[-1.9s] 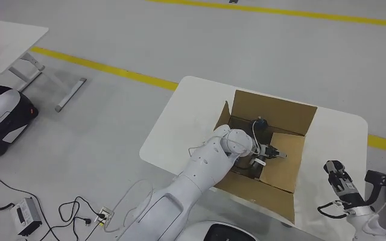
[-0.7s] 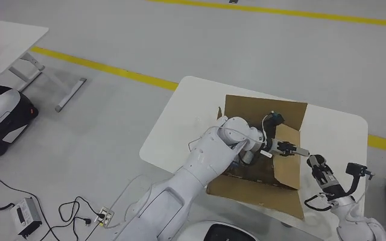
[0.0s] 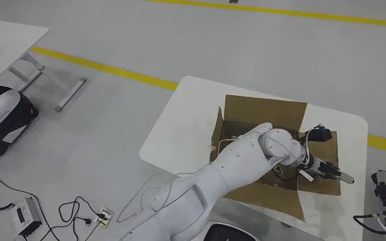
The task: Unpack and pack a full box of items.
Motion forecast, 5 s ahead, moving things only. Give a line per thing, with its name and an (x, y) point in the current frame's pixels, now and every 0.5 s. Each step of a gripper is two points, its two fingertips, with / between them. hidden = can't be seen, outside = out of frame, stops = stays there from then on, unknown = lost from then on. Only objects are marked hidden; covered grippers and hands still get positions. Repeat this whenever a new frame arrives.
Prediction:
cardboard box: (266, 155) (266, 155) (266, 155) (265, 155) (276, 152) (274, 153) (273, 153) (273, 153) (273, 153) (272, 151) (271, 150)
clear plastic bottle: hidden hidden hidden (236, 153) (239, 150) (250, 157) stops
white spray bottle: hidden hidden hidden (251, 155) (251, 151) (264, 158) (263, 158) (263, 158) (263, 158) (262, 156) (261, 154)
robot's left gripper: (316, 172)/(359, 184) (313, 158)/(354, 170) (289, 129)/(328, 140) (259, 133)/(297, 147) (259, 133)/(297, 147) (259, 133)/(297, 147) (248, 140)/(283, 156) (248, 141)/(283, 157) (235, 146)/(265, 163) stops
robot's right gripper: (379, 169)/(379, 169) (370, 163)/(375, 165) (341, 154)/(348, 151) (309, 149)/(318, 147) (333, 150)/(334, 150) (331, 161)/(333, 161) (350, 154)/(376, 154) (362, 150)/(379, 151) (370, 150)/(370, 150) stops

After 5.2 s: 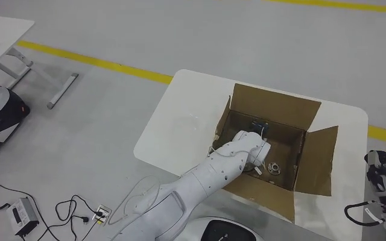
cardboard box: (271, 149) (271, 149) (271, 149) (271, 149) (271, 147) (272, 142) (272, 142) (272, 142) (273, 142) (274, 144) (280, 149)
clear plastic bottle: (249, 155) hidden hidden hidden hidden (264, 131) (270, 127) (273, 125) (273, 125) (267, 121) (253, 108)
round metal flange: (274, 168) (274, 168) (274, 168) (274, 168) (274, 166) (274, 163) (274, 163) (275, 163) (275, 163) (280, 163) (283, 166)
robot's left gripper: (235, 145)/(265, 162) (230, 141)/(258, 158) (229, 144)/(257, 161) (234, 148)/(255, 162) (244, 145)/(259, 154) (252, 133)/(269, 143) (258, 126)/(277, 137) (258, 126)/(277, 137) (258, 126)/(277, 137) (252, 121)/(271, 132) (237, 107)/(258, 118)
robot's right gripper: (370, 150)/(370, 150) (370, 150)/(370, 150) (370, 150)/(370, 150) (370, 150)/(370, 150) (361, 150)/(379, 151) (349, 162)/(370, 155) (319, 170)/(336, 161) (312, 163)/(320, 161) (321, 161)/(321, 161) (329, 159)/(329, 159) (335, 163)/(335, 163)

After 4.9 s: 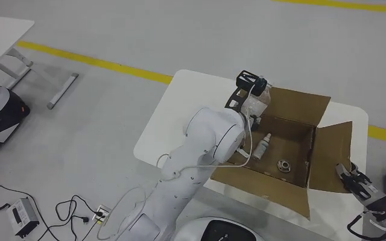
clear plastic bottle: (253, 109) (251, 105) (228, 116) (206, 128) (183, 139) (186, 140) (190, 143) (193, 147) stops
robot's left gripper: (239, 109)/(260, 121) (236, 107)/(258, 118) (219, 100)/(240, 111) (173, 113)/(191, 120) (172, 146)/(189, 151) (173, 146)/(189, 152) (180, 146)/(195, 152) (181, 150)/(196, 156) (184, 151)/(198, 157) (175, 147)/(203, 158) (170, 139)/(202, 147)
robot's right gripper: (334, 163)/(335, 163) (335, 163)/(335, 163) (335, 163)/(335, 163) (335, 163)/(335, 163) (337, 163)/(337, 163) (336, 163)/(336, 163) (339, 165)/(340, 165) (340, 165)/(341, 165) (343, 163)/(343, 163) (340, 162)/(348, 162) (369, 150)/outside

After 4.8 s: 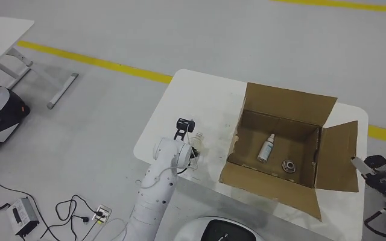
robot's left gripper: (171, 145)/(201, 155) (168, 133)/(202, 141) stops
robot's right gripper: (352, 160)/(370, 158) (328, 155)/(359, 138) (311, 148)/(311, 148) (290, 144)/(290, 144) (284, 142)/(284, 142) (271, 149)/(271, 149) (266, 143)/(266, 143) (258, 143)/(274, 144) (254, 149)/(281, 151) (253, 151)/(275, 152) (256, 151)/(268, 152)

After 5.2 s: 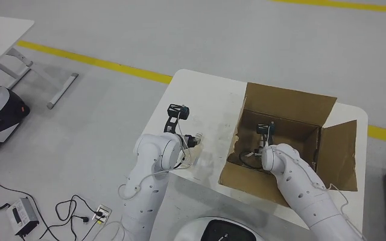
white spray bottle: (262, 148) (304, 139) (346, 130) hidden (345, 213) (335, 209) (330, 208) (326, 208) (326, 208) (326, 208) hidden
robot's right gripper: (258, 150)/(266, 151) (267, 135)/(276, 136) (329, 133)/(341, 135) outside (343, 218)/(355, 222) (325, 212)/(336, 215) (319, 211)/(339, 216) (332, 195)/(369, 206) (379, 152)/(379, 152) (307, 146)/(307, 146) (298, 148)/(298, 148)

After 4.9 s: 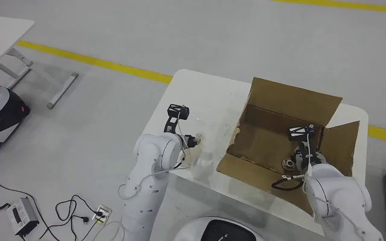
robot's right gripper: (298, 148)/(298, 148) (298, 148)/(298, 148) (293, 152)/(293, 152) (287, 155)/(287, 155) (286, 158)/(297, 153) (280, 164)/(305, 152) (280, 166)/(304, 154) (278, 167)/(297, 156) (276, 165)/(289, 159) (271, 160)/(283, 154) (274, 164)/(288, 157)

